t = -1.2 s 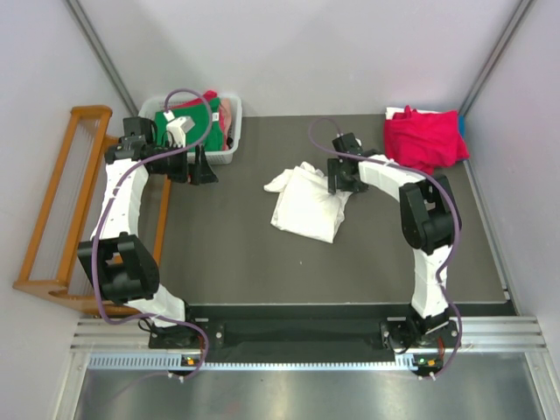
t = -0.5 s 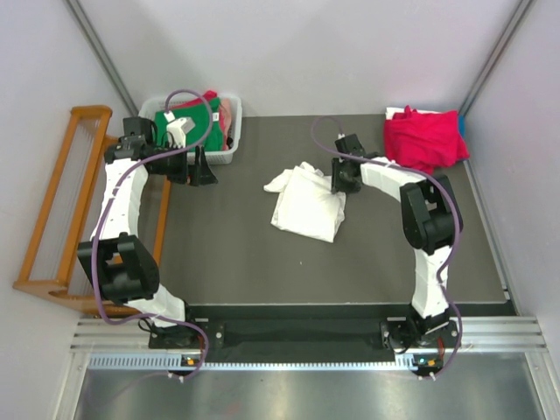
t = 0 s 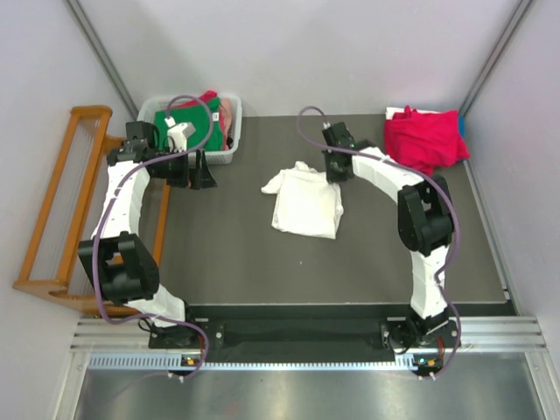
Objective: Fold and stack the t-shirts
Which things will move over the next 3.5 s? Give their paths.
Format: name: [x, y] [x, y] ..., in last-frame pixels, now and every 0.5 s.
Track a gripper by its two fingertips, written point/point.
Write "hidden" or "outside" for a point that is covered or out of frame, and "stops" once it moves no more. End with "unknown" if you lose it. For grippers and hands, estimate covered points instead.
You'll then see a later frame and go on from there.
white t-shirt: [305, 200] [368, 154] [411, 121] [416, 131] [417, 136] [418, 136] stops
robot's left gripper: [196, 183]/[217, 186] [195, 185]/[217, 188] [197, 189]/[217, 192] [199, 192]/[219, 195] [199, 193]/[220, 196] [198, 193]/[219, 197] [195, 191]/[217, 196] [189, 202]/[214, 206]
robot's right gripper: [332, 180]/[332, 180] [378, 90]/[378, 90] [444, 98]/[444, 98] [471, 104]/[471, 104] [429, 125]/[447, 135] [420, 109]/[448, 121] [333, 133]/[365, 132] [320, 185]/[346, 181]

